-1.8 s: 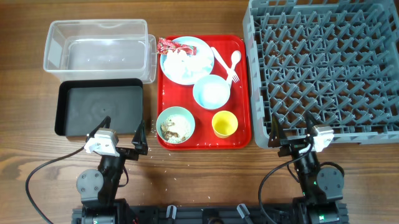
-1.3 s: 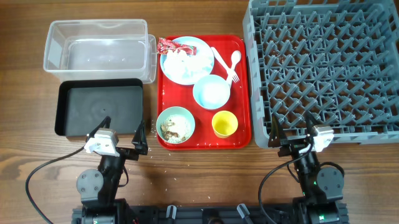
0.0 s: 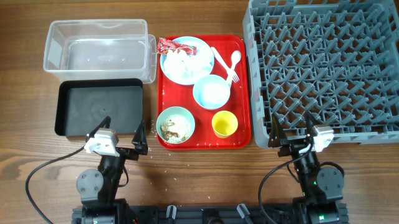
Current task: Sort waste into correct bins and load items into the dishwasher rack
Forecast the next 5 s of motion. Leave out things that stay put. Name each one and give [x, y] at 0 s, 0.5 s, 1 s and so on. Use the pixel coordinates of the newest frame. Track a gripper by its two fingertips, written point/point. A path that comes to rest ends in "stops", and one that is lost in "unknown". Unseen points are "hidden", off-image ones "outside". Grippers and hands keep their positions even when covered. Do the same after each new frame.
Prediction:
crumpled white napkin: [186, 63] [186, 63] [186, 63] [186, 63] [186, 63] [186, 63] [191, 62] [196, 60] [200, 57] [166, 45] [117, 34]
robot's left gripper: [110, 117]/[142, 121] [110, 117]/[142, 121] [109, 114]/[141, 119] [102, 103]/[136, 108] [113, 46]/[145, 48] [180, 47]/[209, 51] [177, 62]/[204, 63] [185, 67]/[198, 67] [196, 73]/[196, 73] [163, 38]/[164, 38] [96, 42]/[124, 32]
robot's right gripper: [274, 116]/[305, 112] [275, 116]/[305, 113] [270, 118]/[300, 112] [277, 107]/[315, 96] [272, 84]/[308, 74] [267, 91]/[301, 83] [265, 94]/[298, 86] [265, 95]/[297, 87] stops

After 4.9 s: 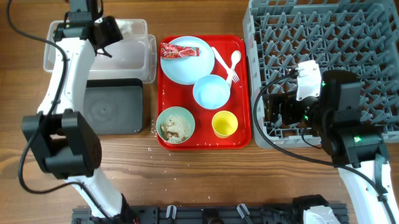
crumpled white napkin: [117, 30] [114, 53] [114, 53] [114, 53] [114, 53] [115, 54] [116, 53] [117, 50] hidden [117, 50] [117, 50]
red wrapper: [180, 51] [180, 51] hidden hidden hidden [158, 60] [120, 53] [119, 62] hidden [119, 62] [119, 62]
green bowl: [175, 125] [175, 125] [175, 125] [175, 125] [175, 125] [175, 125] [175, 125] [175, 125] [175, 125] [175, 124] [166, 117]
rice and food scraps: [175, 129] [175, 129] [175, 129] [175, 129] [175, 129] [175, 129] [175, 129] [175, 129] [175, 129] [174, 128] [166, 122]
robot's left gripper: [98, 38]/[119, 32] [147, 33]/[172, 31] [178, 45]/[201, 43] [183, 42]/[202, 54] [193, 54]/[195, 55] [181, 33]/[181, 33] [103, 42]/[123, 36] [117, 43]/[138, 36] [173, 95]/[191, 93] [188, 118]/[196, 117] [190, 119]/[190, 119]

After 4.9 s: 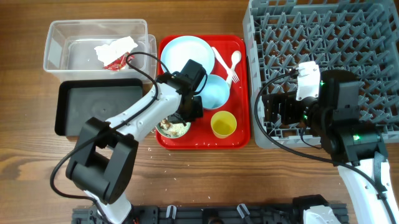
green bowl: [173, 121] [139, 104] [120, 97] [114, 90] [107, 79] [109, 80] [124, 87] [167, 103] [173, 108] [178, 113] [180, 114]
rice and food scraps: [173, 125] [136, 107] [114, 104] [113, 107] stops
robot's left gripper: [191, 119]/[191, 119] [160, 88]/[160, 88] [121, 88]/[121, 88] [111, 78]/[111, 78] [94, 70]/[94, 70] [95, 70]/[95, 70] [122, 74]/[122, 74] [186, 102]/[186, 102] [189, 111]/[202, 111] [210, 106]/[222, 112] [215, 118]/[215, 118]

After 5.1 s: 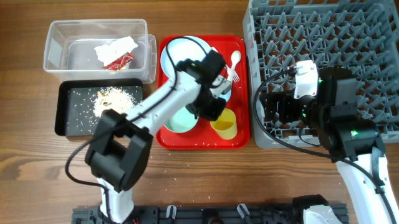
yellow cup: [224, 124] [220, 85] [219, 72] [219, 73] [258, 68] [282, 99] [283, 112] [280, 113] stops
light blue bowl: [212, 91] [212, 91] [212, 91] [212, 91] [212, 91] [212, 91] [212, 91] [212, 91] [212, 91] [226, 75] [257, 40]
robot's left gripper: [215, 119]/[215, 119] [209, 80]/[209, 80] [212, 76]/[212, 76] [214, 78]/[214, 76] [201, 72]/[202, 66] [171, 76]/[182, 74] [167, 77]/[178, 75] [167, 76]/[178, 74] [137, 69]/[150, 65] [126, 72]/[152, 64] [125, 72]/[153, 64]
robot's right gripper: [260, 97]/[291, 91] [233, 85]/[248, 74] [223, 83]/[229, 71] [223, 79]/[226, 73] [264, 72]/[271, 72] [287, 100]/[305, 104] [278, 109]/[297, 113] [270, 86]/[294, 91] [226, 84]/[240, 87] [231, 98]/[231, 98] [284, 48]/[285, 48]

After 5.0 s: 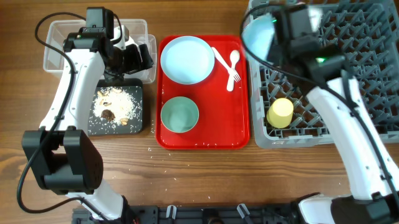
green bowl: [180, 114] [180, 114] [180, 114] [180, 114] [180, 114] [182, 113] [203, 99] [289, 57] [288, 57] [287, 57] hidden
light blue bowl: [259, 37] [286, 9] [281, 13] [271, 28] [266, 37] stops
robot's right gripper: [293, 43]/[294, 43] [305, 2]/[305, 2] [289, 12]/[297, 10] [254, 22]/[277, 11] [204, 64]/[232, 56] [194, 116]/[206, 117] [206, 117]/[207, 117] [316, 67]/[316, 67] [312, 48]/[312, 48] [295, 62]/[301, 58] [260, 71]/[276, 59]

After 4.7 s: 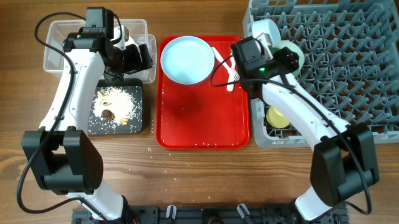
green bowl: [287, 57] hidden [271, 82] stops
light blue plate: [187, 60] [187, 60] [187, 61] [184, 69] [188, 78] [231, 59] [273, 40] [301, 28] stops
robot's right gripper: [280, 67]/[296, 56] [251, 60]/[271, 51] [199, 55]/[221, 57] [204, 74]/[212, 77] [215, 84]/[215, 84] [305, 28]/[305, 28] [341, 19]/[341, 19] [307, 31]/[339, 27] [226, 55]/[252, 54] [221, 62]/[239, 63] [220, 75]/[236, 76]

